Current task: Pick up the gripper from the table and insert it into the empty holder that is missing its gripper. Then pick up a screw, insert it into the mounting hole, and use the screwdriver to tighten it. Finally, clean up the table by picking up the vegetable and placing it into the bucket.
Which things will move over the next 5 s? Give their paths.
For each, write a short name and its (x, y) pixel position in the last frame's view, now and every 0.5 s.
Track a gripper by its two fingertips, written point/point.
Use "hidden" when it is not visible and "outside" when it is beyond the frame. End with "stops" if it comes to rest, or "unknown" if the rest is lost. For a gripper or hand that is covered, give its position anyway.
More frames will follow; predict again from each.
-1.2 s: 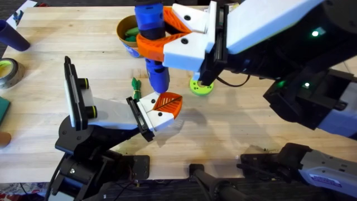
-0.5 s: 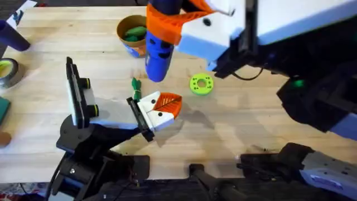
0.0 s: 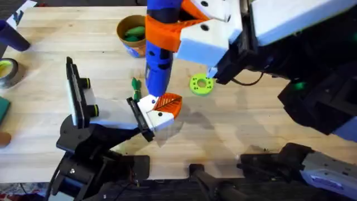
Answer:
blue electric screwdriver: (162, 36) (152, 47) (151, 45) (152, 46) (152, 49) (152, 50) (152, 51) (154, 30) (185, 33) (223, 45) (241, 73)
robot's right gripper: (147, 11)/(147, 11) (136, 26)/(136, 26) (135, 23)/(135, 22) (136, 25)/(136, 24) (136, 27)/(136, 27) (137, 30)/(137, 30) (137, 31)/(137, 30) (136, 7)/(136, 7) outside (217, 32)/(218, 32) (227, 63)/(227, 63)

